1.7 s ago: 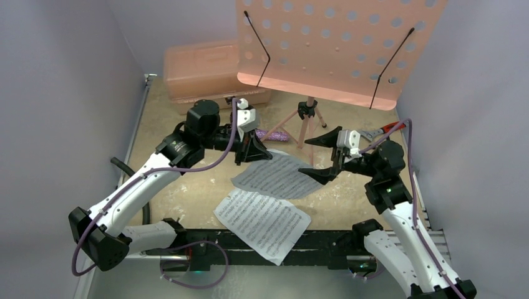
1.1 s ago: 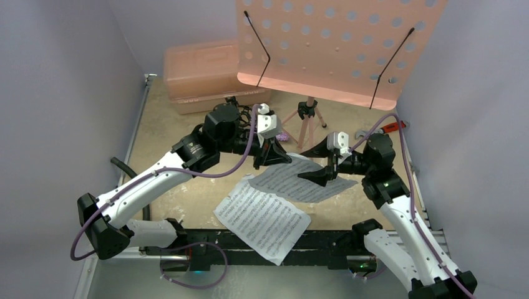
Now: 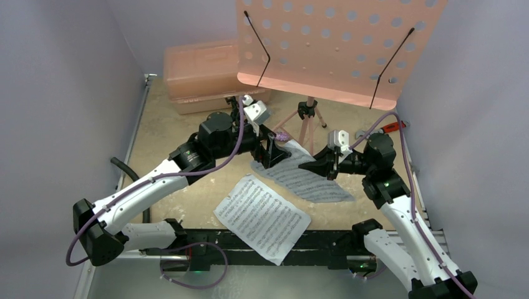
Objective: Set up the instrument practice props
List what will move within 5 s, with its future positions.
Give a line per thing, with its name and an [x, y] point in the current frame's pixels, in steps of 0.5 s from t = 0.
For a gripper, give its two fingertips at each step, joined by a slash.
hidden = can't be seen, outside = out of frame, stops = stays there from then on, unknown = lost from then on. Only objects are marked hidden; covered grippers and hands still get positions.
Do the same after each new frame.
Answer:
sheet music page: [301, 175] [302, 162] [303, 149] [305, 133] [307, 119] [306, 115] [304, 114] [301, 114] [291, 122] [282, 125] [280, 119]
left gripper: [291, 154]/[277, 136] [275, 154]/[259, 135] [258, 153]/[241, 134] [251, 153]/[234, 131] [268, 141]/[255, 115] [281, 134]/[271, 108] [288, 135]/[278, 118] [291, 131]/[285, 126] [284, 129]/[282, 128] [276, 132]/[275, 130] [274, 134]/[272, 132]
right gripper: [298, 166]/[301, 164] [302, 153]/[305, 151] [306, 140]/[309, 138] [312, 124]/[315, 122] [318, 111]/[321, 109] [319, 108]/[322, 107] [318, 109]/[321, 107] [317, 113]/[320, 111] [316, 125]/[324, 106] [317, 123]/[331, 91] [321, 103]/[338, 76]

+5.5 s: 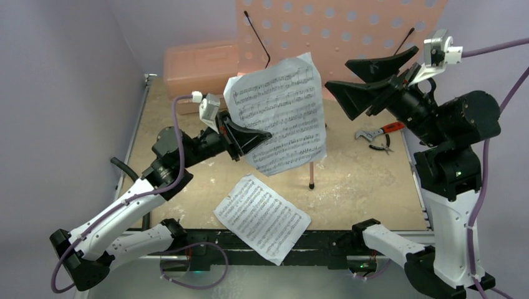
sheet music page: [278, 114] [268, 97] [258, 83] [270, 71] [287, 57] [295, 49] [303, 41] [311, 34] [321, 32] [332, 31] [341, 33]
left gripper: [272, 136]/[270, 134] [266, 121]/[264, 119] [260, 110]/[258, 108] [269, 99]/[268, 97] [283, 86]/[281, 83] [289, 76]/[287, 73] [295, 66]/[293, 64] [302, 57]/[301, 55] [310, 51]/[308, 48] [318, 46]/[317, 43] [326, 44]/[324, 41]
right gripper: [325, 84]/[345, 63] [328, 79]/[351, 62] [338, 79]/[363, 68] [359, 76]/[376, 73] [365, 75]/[370, 73] [368, 72]/[373, 71] [372, 70]/[376, 68] [374, 69]/[377, 67] [375, 70]/[378, 68] stops

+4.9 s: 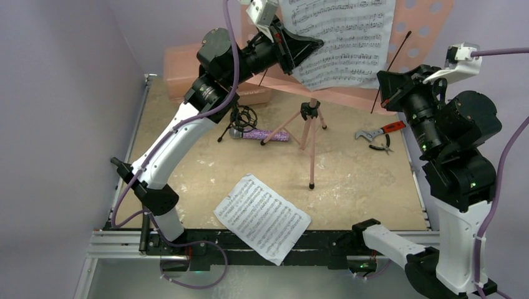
sheet music page: [340, 32] [353, 35] [364, 40] [374, 44] [383, 46] [386, 43] [389, 44] stops
left gripper: [324, 43]/[322, 40] [336, 48]/[335, 45] [345, 54]/[344, 52] [340, 60]/[339, 57] [334, 61]/[333, 58] [337, 55]/[335, 52] [340, 56]/[334, 50] [342, 59]/[333, 45] [334, 65]/[322, 47] [323, 71]/[308, 50] [298, 92]/[282, 72]
right gripper: [377, 74]/[380, 72] [374, 74]/[378, 73] [371, 75]/[374, 74] [370, 76]/[374, 74] [369, 76]/[372, 74] [367, 76]/[371, 74] [365, 74]/[369, 73] [363, 74]/[371, 73] [361, 75]/[382, 72] [360, 75]/[393, 72] [364, 91]/[400, 79]

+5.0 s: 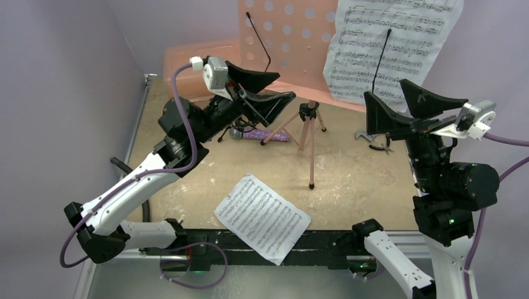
sheet music page: [262, 218] [262, 218] [262, 218] [262, 218] [262, 218] [263, 218] [273, 218] [285, 218] [292, 219] stops
left gripper: [296, 94]/[280, 74] [266, 121]/[249, 109] [243, 145]/[220, 139] [237, 153]/[213, 144] [233, 176]/[212, 160] [228, 197]/[210, 177] [240, 192]/[214, 175] [254, 186]/[227, 170] [264, 184]/[238, 167] [271, 186]/[246, 166] [278, 185]/[259, 171]
right gripper: [365, 93]/[401, 80] [346, 114]/[381, 92] [336, 146]/[364, 122] [322, 163]/[344, 146] [313, 166]/[334, 147] [305, 167]/[325, 147] [307, 166]/[328, 148] [308, 165]/[331, 149] stops

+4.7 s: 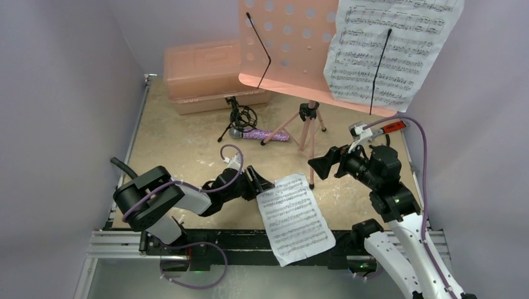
sheet music page: [295, 220] [296, 220] [293, 212] [284, 185] [270, 172] [271, 175] [279, 175] [285, 172] [288, 170] [291, 167] [292, 163]
left gripper: [274, 186]/[250, 166] [281, 185]/[264, 175] [280, 177]/[274, 174] [277, 156]/[275, 155] [267, 150]/[265, 148] [268, 154]/[266, 151] [272, 154]/[270, 151] [274, 151]/[272, 148] [276, 149]/[275, 146] [278, 147]/[272, 137] [274, 144]/[261, 131]
right gripper: [308, 161]/[332, 147] [308, 161]/[332, 147] [308, 161]/[332, 148] [310, 164]/[330, 148] [309, 172]/[326, 149] [306, 180]/[319, 152] [302, 184]/[316, 155] [301, 180]/[316, 158] [301, 173]/[309, 164] [301, 169]/[305, 168] [302, 166]/[305, 165]

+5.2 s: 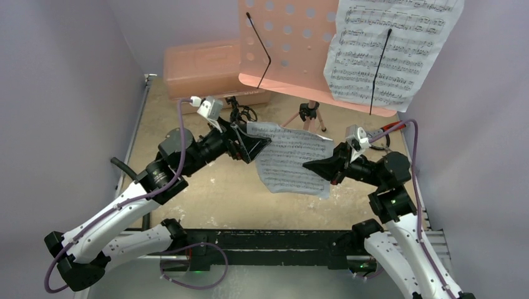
sheet music page: [292, 160] [299, 152] [303, 147] [301, 147] [301, 145] [312, 136] [322, 101] [326, 70] [334, 53] [343, 46] [342, 46]
left gripper: [271, 140]/[255, 133] [255, 162]/[240, 146] [246, 178]/[231, 155] [248, 182]/[234, 158] [250, 182]/[236, 157] [251, 163]/[241, 139] [255, 133]/[249, 110] [253, 101]/[232, 78] [259, 76]/[224, 56] [270, 59]/[227, 42] [274, 55]/[235, 37]
right gripper: [303, 164]/[306, 164] [309, 157]/[311, 156] [312, 153]/[314, 151] [309, 153]/[312, 151] [309, 153]/[312, 150] [321, 146]/[323, 144] [327, 119]/[329, 117] [329, 88]/[332, 85] [335, 67]/[337, 64] [341, 56]/[344, 54] [341, 56]/[344, 54]

